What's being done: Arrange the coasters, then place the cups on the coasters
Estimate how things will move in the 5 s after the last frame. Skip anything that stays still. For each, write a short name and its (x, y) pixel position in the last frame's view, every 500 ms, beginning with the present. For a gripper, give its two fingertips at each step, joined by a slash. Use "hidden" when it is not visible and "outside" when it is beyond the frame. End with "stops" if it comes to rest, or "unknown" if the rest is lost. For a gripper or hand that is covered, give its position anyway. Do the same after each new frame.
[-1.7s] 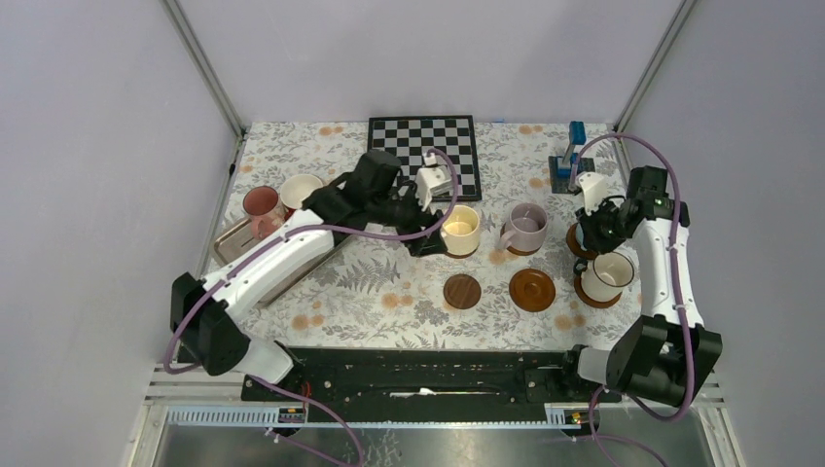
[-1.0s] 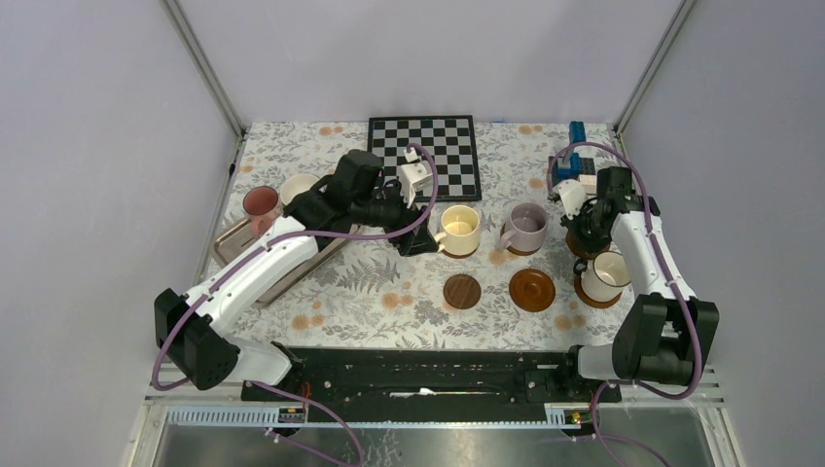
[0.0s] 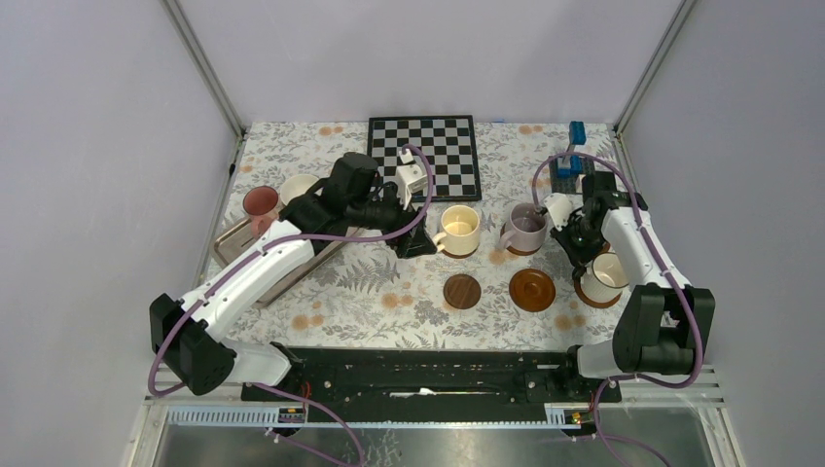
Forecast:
robot's left gripper: (425, 228)/(436, 248) (424, 228)/(436, 248) (424, 227)/(436, 247) (402, 211)/(418, 228) (298, 209)/(322, 213) (274, 232)/(299, 234) (254, 236)/(282, 236) (237, 241)/(264, 239) (241, 232)/(262, 230) (249, 228)/(261, 228) (252, 227)/(259, 227)
robot's right gripper: (573, 264)/(574, 263) (572, 277)/(573, 276) (574, 285)/(575, 284) (553, 252)/(565, 238) (511, 225)/(533, 207) (502, 235)/(528, 218) (503, 234)/(532, 219) (503, 232)/(532, 217) (502, 238)/(530, 222) stops

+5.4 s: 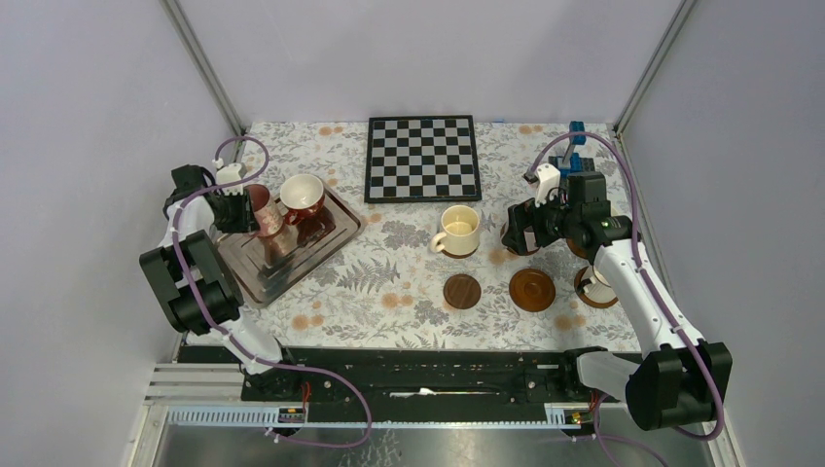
pink mug: (263, 209) (260, 213) (258, 204) (326, 156) (453, 173) (515, 211) (533, 236) (545, 256) (547, 265) (541, 272) (540, 275)
robot's left gripper: (252, 228)/(258, 227) (250, 225)/(257, 225) (250, 218)/(257, 218) (306, 169)/(312, 171) (433, 179)/(438, 184) (513, 233)/(519, 239) (524, 252)/(530, 257) (526, 265)/(532, 270) (528, 274)/(534, 279) (521, 284)/(527, 288) (524, 287)/(530, 292)
robot's right gripper: (502, 240)/(530, 225) (503, 240)/(531, 224) (503, 240)/(531, 224) (505, 214)/(535, 204) (550, 181)/(585, 189) (600, 162)/(632, 184) (609, 163)/(639, 188) (606, 164)/(636, 190) stops

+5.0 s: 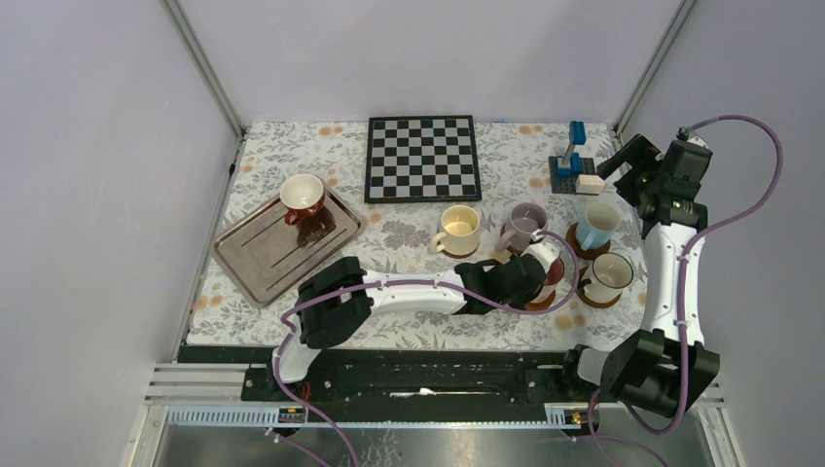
red cup with white interior: (302, 197) (302, 197) (302, 197) (302, 197) (302, 197) (302, 197) (302, 197) (301, 196) (305, 194) (352, 170) (450, 193)
robot's left gripper: (524, 287)/(530, 292) (522, 287)/(531, 293) (519, 284)/(536, 298) (512, 262)/(539, 290) (348, 147)/(384, 151) (266, 198)/(294, 196) (282, 220)/(300, 221) (294, 216)/(300, 217) (294, 220)/(299, 220) (341, 188)/(346, 190) (433, 217)/(437, 221)
robot's right gripper: (601, 166)/(629, 191) (600, 166)/(628, 191) (598, 166)/(627, 191) (593, 164)/(621, 187) (580, 170)/(611, 185) (571, 180)/(601, 190) (567, 185)/(597, 193) (565, 185)/(594, 194) stops

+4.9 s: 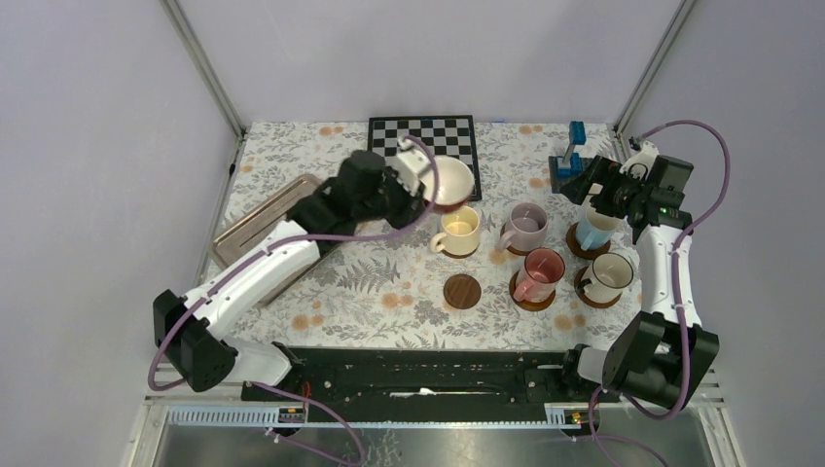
red cup with white interior: (446, 184) (469, 246) (469, 268) (469, 273) (468, 279) stops
robot's left gripper: (422, 205)/(426, 209) (442, 266)/(445, 270) (443, 284)/(447, 289) (442, 283)/(445, 288) (444, 290)/(447, 295) (444, 293)/(446, 298) (445, 286)/(453, 299) (440, 287)/(451, 304) (443, 298)/(450, 312) (445, 301)/(452, 316) (442, 287)/(458, 321)
robot's right gripper: (562, 188)/(590, 198) (562, 190)/(590, 199) (562, 191)/(592, 199) (564, 199)/(594, 207) stops

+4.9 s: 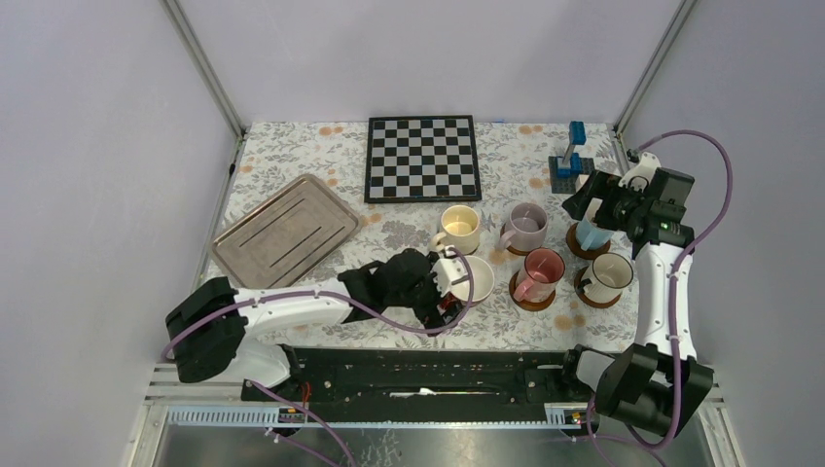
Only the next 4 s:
metal tray: (287, 239) (287, 239) (286, 239) (284, 239) (289, 245) (330, 267) (342, 270) stops
robot's left gripper: (441, 289)/(457, 323) (378, 217)/(402, 243) (302, 246)/(316, 256) (308, 246)/(321, 258) (320, 269)/(323, 276) (342, 308)/(341, 315) (350, 313)/(348, 320) (345, 313)/(342, 319) (350, 262)/(346, 298)

